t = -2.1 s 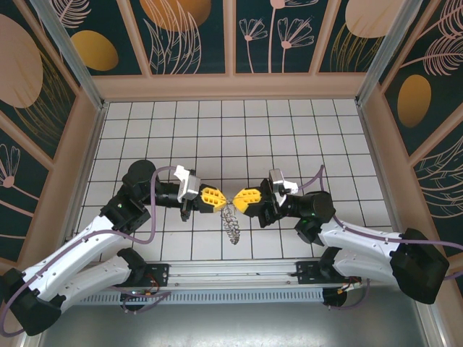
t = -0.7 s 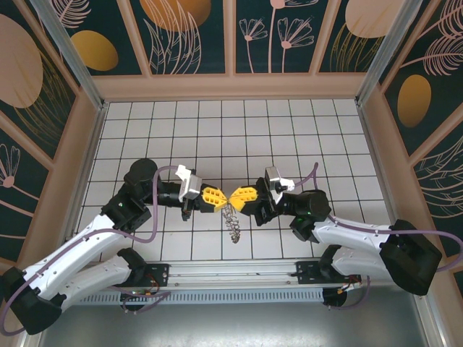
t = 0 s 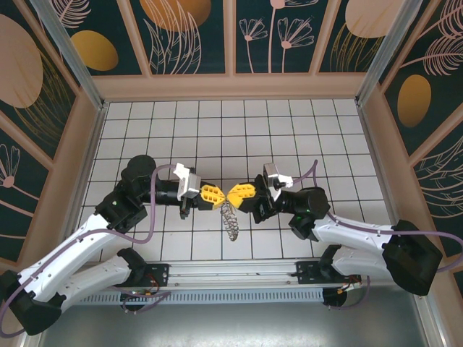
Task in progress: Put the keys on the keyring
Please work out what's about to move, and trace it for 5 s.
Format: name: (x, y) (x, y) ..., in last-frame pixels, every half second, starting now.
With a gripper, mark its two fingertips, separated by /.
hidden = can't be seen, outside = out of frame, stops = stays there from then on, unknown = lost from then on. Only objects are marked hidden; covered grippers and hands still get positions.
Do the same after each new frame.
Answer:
large metal keyring with small rings: (228, 216) (228, 215) (227, 213) (227, 211) (227, 210) (227, 208) (226, 207) (226, 207) (226, 208) (224, 205) (221, 198)
robot's left gripper: (226, 198)/(226, 198) (225, 197)/(225, 197) (225, 196)/(225, 196) (225, 195)/(225, 195) (224, 192)/(224, 192) (224, 191)/(224, 191) (223, 189)/(223, 189) (222, 189)/(222, 189) (223, 190)/(223, 190) (223, 191)/(223, 191) (222, 185)/(223, 188)
robot's right gripper: (229, 195)/(229, 195) (227, 193)/(227, 193) (227, 191)/(227, 191) (227, 188)/(227, 188) (226, 184)/(226, 184) (226, 183)/(226, 183) (231, 183)/(232, 180) (226, 189)/(229, 179) (222, 195)/(224, 187) (226, 193)/(227, 190) (227, 189)/(227, 189)

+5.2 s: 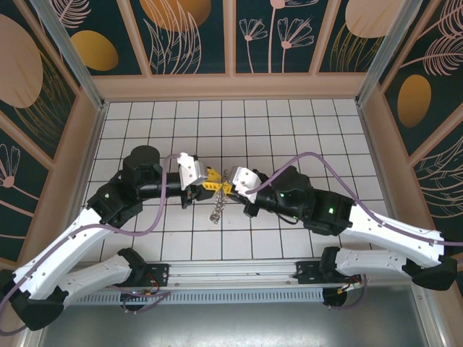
large metal keyring with small rings: (220, 196) (221, 199) (221, 202) (222, 202) (226, 204) (222, 202) (223, 201) (223, 205) (222, 206) (220, 201) (219, 196)
robot's left gripper: (221, 178)/(222, 185) (219, 184)/(220, 189) (219, 183)/(220, 188) (220, 188)/(220, 188) (221, 188)/(221, 188) (220, 189)/(220, 189) (219, 189)/(219, 189) (218, 188)/(218, 188) (220, 191)/(220, 191) (219, 189)/(219, 189) (217, 182)/(217, 183)
robot's right gripper: (225, 186)/(225, 186) (226, 187)/(226, 187) (224, 190)/(224, 190) (224, 188)/(224, 188) (228, 191)/(230, 186) (227, 191)/(229, 184) (225, 193)/(226, 186) (230, 194)/(232, 187) (224, 193)/(227, 185) (222, 190)/(222, 190) (221, 185)/(221, 185)

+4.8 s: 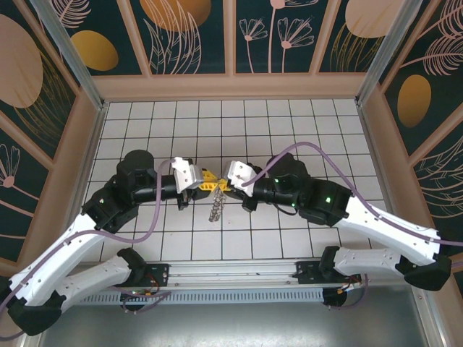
large metal keyring with small rings: (218, 196) (220, 196) (223, 199) (221, 194) (223, 199) (221, 202) stops
robot's left gripper: (217, 179)/(218, 184) (217, 184)/(217, 184) (218, 186)/(218, 186) (221, 179)/(222, 183) (220, 184)/(220, 184) (218, 184)/(218, 184) stops
robot's right gripper: (221, 184)/(221, 184) (221, 185)/(221, 185) (224, 185)/(224, 182) (223, 184)/(223, 184) (223, 185)/(223, 185) (229, 186)/(231, 180) (229, 187)/(231, 181) (227, 186)/(227, 186) (225, 189)/(227, 183) (228, 187)/(230, 179) (224, 189)/(226, 181)

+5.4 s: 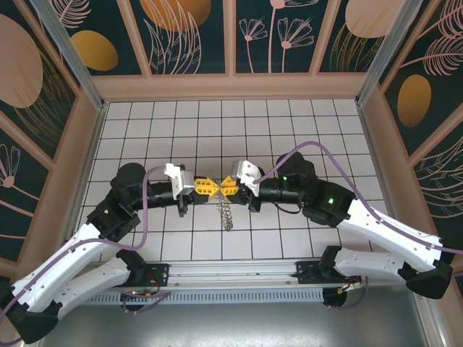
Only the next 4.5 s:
large metal keyring with small rings: (223, 204) (224, 195) (222, 196) (218, 202) (218, 202) (219, 198) (222, 201) (219, 194) (221, 196) (224, 202)

